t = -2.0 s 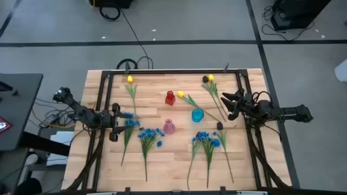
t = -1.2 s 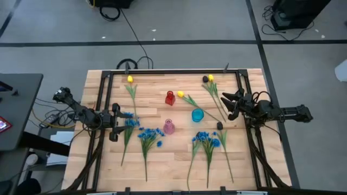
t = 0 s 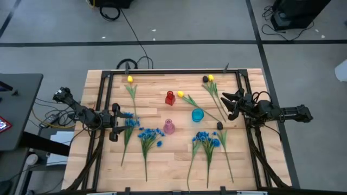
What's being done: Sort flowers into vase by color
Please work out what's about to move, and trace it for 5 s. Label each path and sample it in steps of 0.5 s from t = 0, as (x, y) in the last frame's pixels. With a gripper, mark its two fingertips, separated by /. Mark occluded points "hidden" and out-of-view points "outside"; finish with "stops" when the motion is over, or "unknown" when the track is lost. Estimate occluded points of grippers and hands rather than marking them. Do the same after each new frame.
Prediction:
yellow tulip: (216, 93) (216, 93) (216, 93) (217, 94) (217, 95) (218, 95) (219, 95) (221, 93) (215, 84) (199, 79) (193, 85)
robot's left gripper: (132, 118)/(132, 127) (132, 117)/(131, 125) (130, 114)/(129, 123) (125, 98)/(128, 104) (121, 90)/(125, 97) (134, 95)/(137, 102) (141, 97)/(143, 104) stops
robot's right gripper: (220, 98)/(222, 93) (221, 97)/(223, 92) (224, 95)/(224, 91) (218, 92)/(221, 89) (213, 91)/(217, 88) (216, 93)/(220, 90) (216, 95)/(219, 92) (216, 96)/(217, 95) (215, 85)/(215, 85) (197, 81)/(197, 80) (191, 90)/(191, 89)

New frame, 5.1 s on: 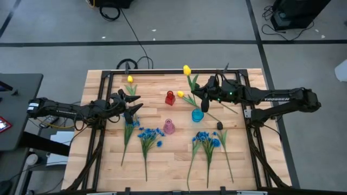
yellow tulip: (192, 87) (193, 91) (199, 93) (206, 95) (209, 98) (210, 105) (208, 107) (206, 105) (205, 106) stops
blue glass vase: (197, 115) (207, 120) (209, 121) (209, 121) (209, 121) (209, 122) (208, 127) stops
robot's right gripper: (191, 91)/(191, 91) (192, 96)/(192, 96) (195, 98)/(195, 97) (208, 98)/(208, 97) (208, 103)/(209, 102) (208, 113)/(208, 112) (208, 116)/(209, 112) (209, 119)/(212, 111) (210, 108)/(214, 103) (203, 102)/(207, 98) (194, 108)/(197, 103)

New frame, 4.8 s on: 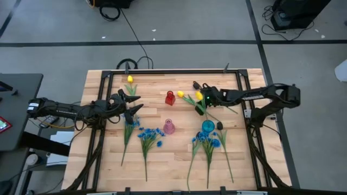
yellow tulip: (204, 107) (202, 109) (202, 109) (202, 109) (202, 109) (202, 109) (202, 109) (202, 109) (202, 109) (200, 114) (190, 120)
yellow tulip: (195, 105) (195, 105) (196, 104) (204, 85) (212, 80) (218, 90) (219, 101) (214, 104) (208, 111) (203, 116) (191, 120)
blue glass vase: (208, 127) (208, 127) (208, 127) (208, 127) (208, 127) (208, 127) (208, 127) (208, 127) (208, 127) (212, 126) (215, 124)
robot's right gripper: (196, 103)/(200, 99) (195, 108)/(197, 104) (197, 105)/(197, 105) (202, 87)/(202, 86) (212, 80)/(212, 79) (215, 97)/(215, 96) (217, 104)/(217, 103) (210, 106)/(210, 105) (207, 113)/(207, 112) (204, 118)/(204, 116) (204, 118)/(205, 113)

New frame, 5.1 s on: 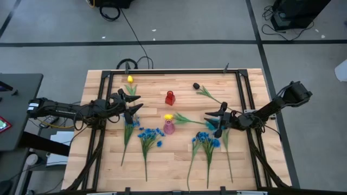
robot's right gripper: (204, 117)/(205, 113) (200, 121)/(202, 113) (205, 129)/(206, 120) (208, 129)/(208, 121) (210, 129)/(209, 120) (212, 131)/(209, 123) (214, 131)/(211, 124) (214, 130)/(212, 125) (212, 130)/(211, 125) (207, 129)/(206, 124) (204, 125)/(204, 120)

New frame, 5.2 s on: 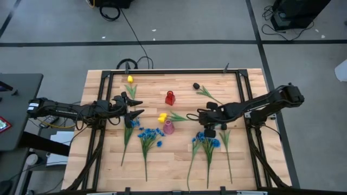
yellow tulip: (184, 118) (175, 118) (170, 113) (171, 105) (172, 100) (174, 99) (174, 99) (174, 99) (176, 96) (177, 94) (180, 94)
yellow tulip: (182, 120) (175, 120) (171, 115) (171, 107) (172, 102) (173, 101) (173, 101) (172, 101) (174, 99) (176, 97) (178, 96)
blue glass vase: (213, 120) (207, 119) (203, 118) (201, 115) (200, 112) (201, 112) (201, 111) (201, 110) (200, 111) (199, 112) (198, 114)
robot's left gripper: (143, 103)/(145, 110) (143, 102)/(144, 110) (142, 100)/(144, 107) (141, 95)/(144, 103) (141, 96)/(144, 103) (153, 110)/(155, 117) (161, 110)/(163, 117) (165, 101)/(167, 108) (171, 95)/(173, 106) (176, 91)/(177, 102) (182, 91)/(181, 103)
robot's right gripper: (202, 124)/(203, 119) (198, 123)/(199, 117) (197, 119)/(198, 114) (195, 115)/(197, 110) (197, 111)/(199, 107) (199, 111)/(201, 107) (199, 110)/(201, 105) (198, 110)/(200, 105) (198, 111)/(200, 106) (197, 112)/(199, 107) (197, 115)/(198, 110)

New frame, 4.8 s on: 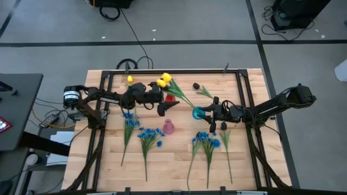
yellow tulip: (178, 93) (183, 95) (187, 96) (191, 97) (195, 97) (198, 95) (200, 95) (200, 97) (200, 97) (198, 94) (197, 92)
yellow tulip: (176, 95) (180, 97) (185, 99) (189, 102) (192, 104) (195, 103) (196, 103) (197, 105) (196, 106) (195, 103) (194, 102)
robot's left gripper: (180, 90)/(180, 102) (187, 94)/(185, 105) (192, 93)/(189, 105) (194, 92)/(191, 105) (203, 95)/(199, 107) (210, 96)/(206, 107) (211, 101)/(207, 112) (211, 102)/(208, 112) (211, 102)/(208, 113) (208, 100)/(205, 112) (206, 95)/(203, 108)

